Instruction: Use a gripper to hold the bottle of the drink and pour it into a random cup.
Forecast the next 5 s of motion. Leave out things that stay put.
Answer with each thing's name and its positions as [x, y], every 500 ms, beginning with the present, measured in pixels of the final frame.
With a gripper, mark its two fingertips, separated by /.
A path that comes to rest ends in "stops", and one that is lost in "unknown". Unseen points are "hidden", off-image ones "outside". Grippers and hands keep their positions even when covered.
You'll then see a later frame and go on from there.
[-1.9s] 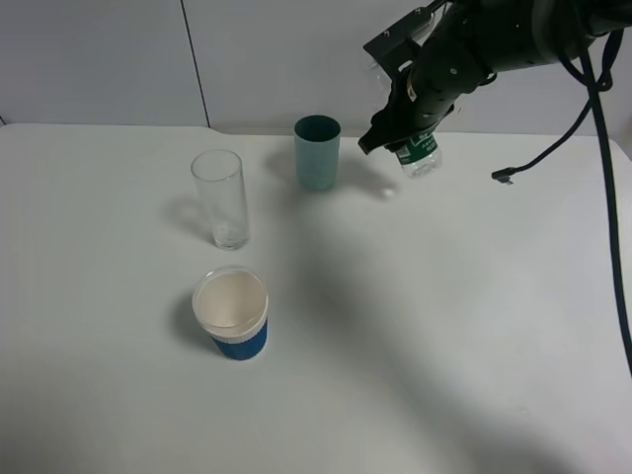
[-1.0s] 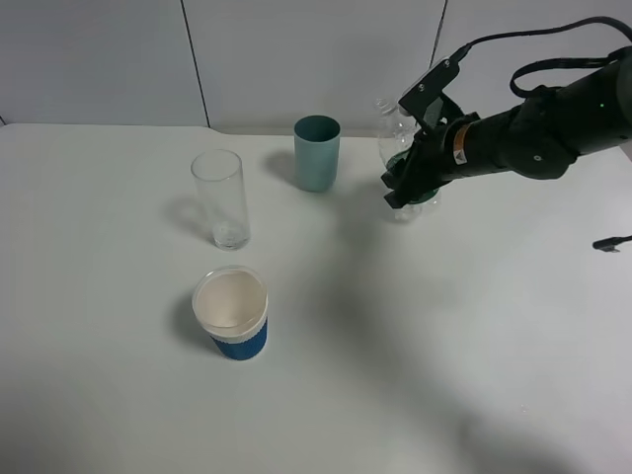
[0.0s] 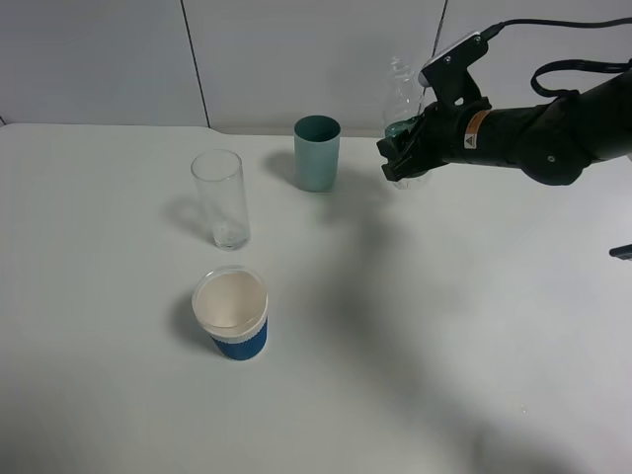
clear bottle with green label: [404, 128] [415, 122] [422, 118] [417, 123] [413, 128] [409, 133] [408, 136] [407, 148] stops
black robot gripper: [379, 144]/[423, 137] [390, 136]/[433, 133] [397, 130]/[439, 130] [392, 134]/[435, 134] [386, 137]/[430, 138] [382, 141]/[426, 142] [380, 145]/[424, 146] [380, 156]/[425, 158] [373, 157]/[430, 160] [369, 152]/[435, 155] [374, 122]/[443, 125]

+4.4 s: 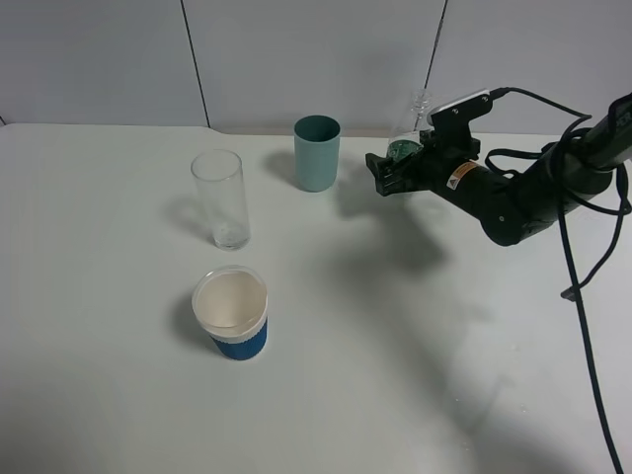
black robot gripper: [368, 158]/[434, 161] [369, 128]/[437, 131] [397, 98]/[469, 102] [429, 45]/[512, 39] outside outside outside outside outside outside outside

